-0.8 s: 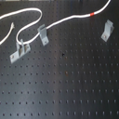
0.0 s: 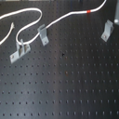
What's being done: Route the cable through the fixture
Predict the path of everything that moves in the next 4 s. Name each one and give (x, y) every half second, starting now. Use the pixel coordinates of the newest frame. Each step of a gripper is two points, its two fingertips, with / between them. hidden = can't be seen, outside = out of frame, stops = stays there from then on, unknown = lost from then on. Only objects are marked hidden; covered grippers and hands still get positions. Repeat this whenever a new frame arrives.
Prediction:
white cable with red band: (47, 27) (48, 25) (49, 23) (50, 22) (50, 21) (51, 20) stops
robot gripper: outside outside outside (105, 10)/(107, 8) (100, 15)/(102, 13) (99, 17)/(101, 16) (101, 19)/(103, 17) (102, 21)/(104, 19) (102, 24)/(104, 22)

